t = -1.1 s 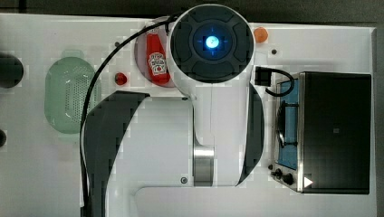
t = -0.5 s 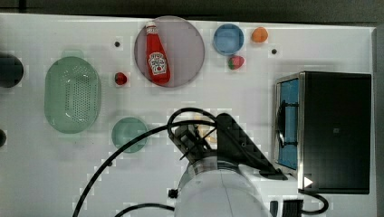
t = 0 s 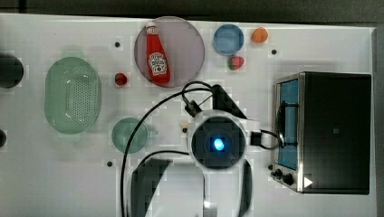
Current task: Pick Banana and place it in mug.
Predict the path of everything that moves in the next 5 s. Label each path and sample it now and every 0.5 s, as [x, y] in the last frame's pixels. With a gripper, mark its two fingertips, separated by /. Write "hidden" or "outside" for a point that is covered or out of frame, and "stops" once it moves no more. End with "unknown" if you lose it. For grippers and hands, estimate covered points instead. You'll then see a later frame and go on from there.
yellow peeled banana: [202, 128] [202, 128] [202, 128] [202, 128] [197, 127] [200, 126] hidden hidden hidden hidden [128, 137]
gripper: [216, 141]/[196, 116] [211, 143]/[194, 122] [208, 138]/[192, 119] [206, 135]/[197, 124] [202, 130]/[196, 123] [211, 129]/[204, 120] [189, 134]/[178, 122] [107, 154]/[97, 143] [104, 150]/[97, 141] [122, 155]/[115, 144] [125, 152]/[113, 128]

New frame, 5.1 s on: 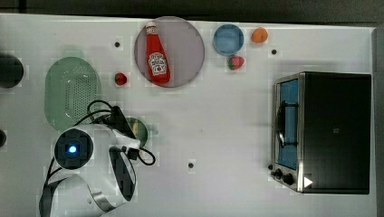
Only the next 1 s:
gripper: [125, 151]/[113, 126] [139, 149]/[124, 120] [206, 147]/[185, 106]

